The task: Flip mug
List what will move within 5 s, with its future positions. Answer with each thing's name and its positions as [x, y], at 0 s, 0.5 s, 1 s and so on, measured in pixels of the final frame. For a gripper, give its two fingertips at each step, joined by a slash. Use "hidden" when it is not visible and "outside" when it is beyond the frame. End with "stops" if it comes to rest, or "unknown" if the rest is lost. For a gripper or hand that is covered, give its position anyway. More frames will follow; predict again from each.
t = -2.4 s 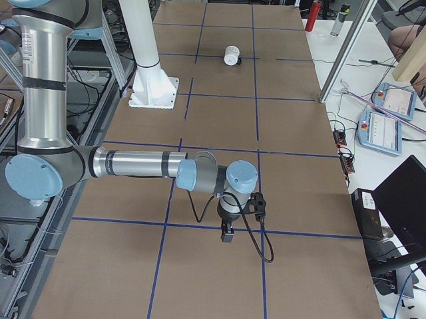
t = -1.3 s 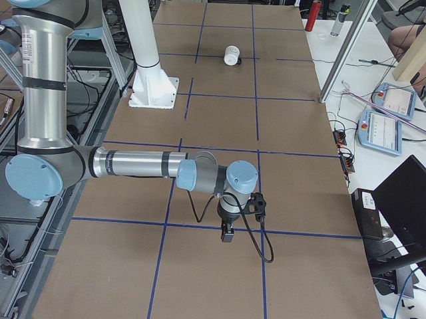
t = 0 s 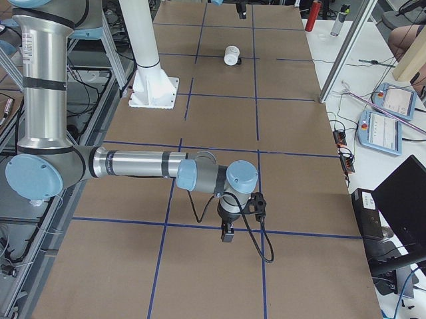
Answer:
right gripper: [241, 19]/[245, 19] [241, 27]/[244, 26] [240, 36]/[243, 34] [240, 43]/[241, 41] [236, 44]/[237, 43] [233, 45]/[233, 45] [233, 47]/[233, 48] [233, 48]/[233, 49] [233, 48]/[233, 49] [232, 48]/[232, 49] [236, 55]/[236, 55]

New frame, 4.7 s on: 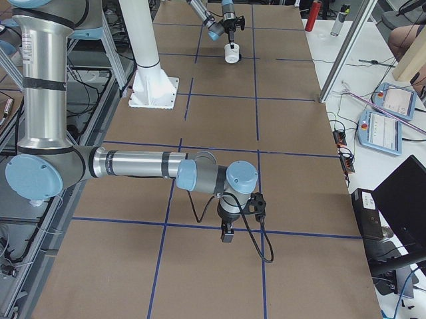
white mug: [232, 54] [237, 63] [241, 72] [246, 81] [243, 84] [239, 87] [235, 90] stops
right gripper: [232, 49]/[232, 49] [238, 59]/[238, 58] [244, 69]/[243, 68] [250, 80]/[249, 78] [247, 85]/[246, 83] [243, 89]/[242, 87] [239, 93]/[238, 91] [237, 94]/[237, 92] [237, 95]/[236, 92] [238, 96]/[238, 91] [242, 84]/[242, 81]

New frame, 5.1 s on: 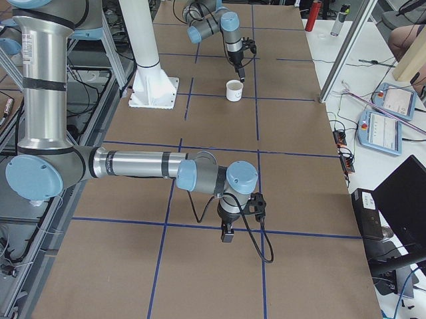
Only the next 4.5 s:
right gripper: [242, 82]/[243, 78] [247, 59]/[248, 56] [251, 35]/[252, 33] [252, 15]/[252, 13] outside outside outside outside outside outside

